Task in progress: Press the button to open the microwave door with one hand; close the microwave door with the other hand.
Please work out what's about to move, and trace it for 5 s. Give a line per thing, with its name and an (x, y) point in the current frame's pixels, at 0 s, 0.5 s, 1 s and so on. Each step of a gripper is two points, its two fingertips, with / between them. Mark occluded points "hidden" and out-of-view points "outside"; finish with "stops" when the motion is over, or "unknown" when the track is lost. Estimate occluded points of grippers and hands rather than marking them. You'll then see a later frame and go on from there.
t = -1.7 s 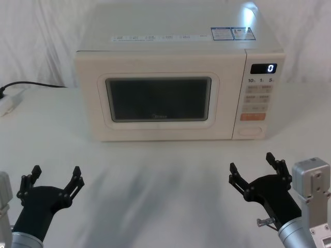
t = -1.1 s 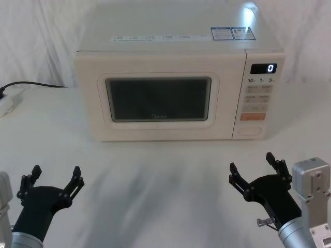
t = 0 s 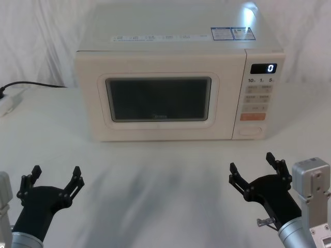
right gripper: (233, 164)/(269, 154) (238, 162)/(264, 155) (244, 161)/(258, 157) (249, 161)/(255, 160) (251, 158)/(255, 157) (250, 149)/(253, 148) (247, 135)/(250, 134) (249, 134)/(252, 134) (248, 134)/(252, 134) (251, 132)/(255, 132) (252, 130)/(256, 130)

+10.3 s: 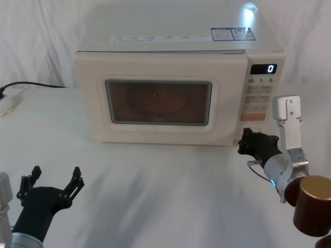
left gripper: (38, 168)/(77, 168) (38, 168)/(77, 168) (38, 168)/(77, 168) (38, 168)/(77, 168) (38, 168)/(77, 168) (38, 168)/(77, 168) (38, 167)/(77, 168) (38, 167)/(77, 168) (39, 167)/(76, 168) (45, 167)/(69, 168) (52, 168)/(62, 169)
right gripper: (245, 129)/(249, 129) (237, 133)/(240, 133) (237, 133)/(241, 132) (238, 133)/(242, 132) (233, 133)/(246, 130) (227, 134)/(251, 129) (224, 135)/(254, 128) stops

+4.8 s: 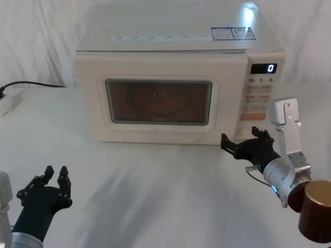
left gripper: (50, 167)/(64, 168) (54, 169)/(58, 169) (52, 167)/(55, 167) (41, 147)/(45, 147) (56, 127)/(60, 128) (93, 111)/(97, 113) (129, 98)/(133, 100) (149, 89)/(153, 90) (161, 81)/(164, 82) (164, 76)/(167, 77) (166, 72)/(170, 73)

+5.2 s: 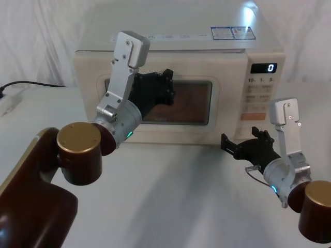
left gripper: (168, 70)/(171, 71) (167, 69)/(171, 70) (166, 68)/(170, 69) (166, 67)/(169, 68) (165, 66)/(169, 67) (160, 69)/(164, 70) (131, 90)/(135, 91) (96, 121)/(100, 121) (77, 149)/(81, 149) (73, 152)/(80, 153) (69, 150)/(85, 151)

